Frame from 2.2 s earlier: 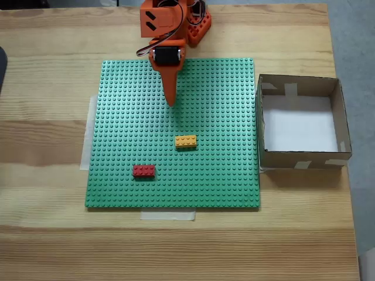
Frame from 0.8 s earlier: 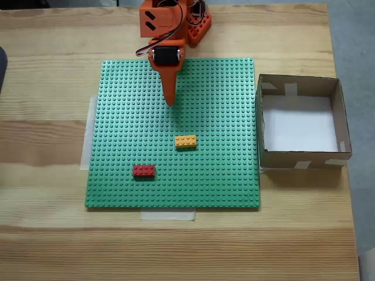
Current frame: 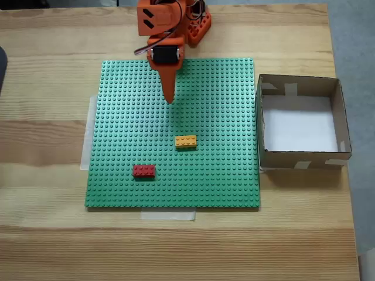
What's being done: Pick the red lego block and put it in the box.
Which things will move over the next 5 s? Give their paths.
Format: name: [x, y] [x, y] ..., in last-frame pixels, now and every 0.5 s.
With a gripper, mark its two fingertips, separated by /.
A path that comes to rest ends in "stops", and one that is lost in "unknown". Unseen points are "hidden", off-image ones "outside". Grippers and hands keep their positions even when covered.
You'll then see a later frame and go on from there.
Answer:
gripper: [169, 105]/[169, 105] [156, 106]/[156, 106] [138, 113]/[138, 113] [132, 132]/[132, 132] [132, 148]/[129, 159] [137, 158]/[135, 182] [149, 156]/[150, 182] [147, 160]/[147, 187] [147, 163]/[146, 188] [145, 167]/[143, 188] [147, 167]/[145, 186]

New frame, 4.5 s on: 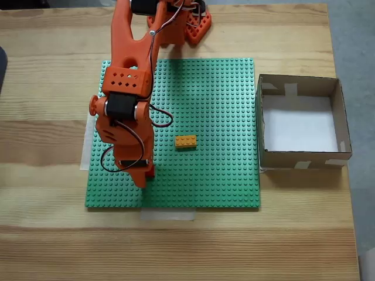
red lego block: [144, 171] [144, 171] [144, 171] [144, 171] [136, 166] [140, 157] [153, 145] [191, 121] [260, 86] [287, 82] [298, 90]
gripper: [145, 167]/[143, 188] [147, 167]/[145, 186] [147, 168]/[145, 182] [147, 170]/[146, 180] [144, 167]/[143, 175] [123, 162]/[119, 169] [136, 153]/[132, 159] [195, 123]/[195, 128] [263, 85]/[267, 88] [289, 80]/[295, 83] [297, 93]/[303, 97]

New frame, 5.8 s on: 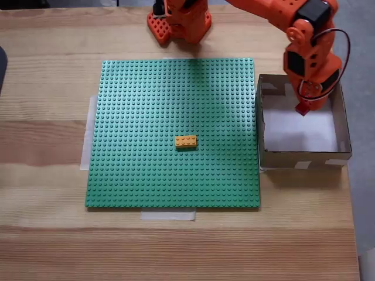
red lego block: [306, 104] [306, 118] [303, 126] [305, 127] [306, 127] [307, 128] stops
gripper: [307, 106]/[314, 110] [307, 119]/[314, 124] [305, 128]/[311, 132] [302, 132]/[308, 136] [308, 129]/[315, 133] [307, 128]/[319, 135] [318, 121]/[329, 127] [306, 114]/[312, 116] [262, 112]/[262, 112] [208, 108]/[208, 108] [173, 95]/[173, 95]

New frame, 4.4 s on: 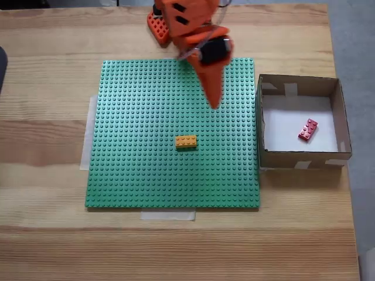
gripper: [217, 109]/[217, 109] [179, 97]/[179, 97] [170, 93]/[170, 93] [169, 98]/[169, 98] [171, 102]/[171, 102] stops

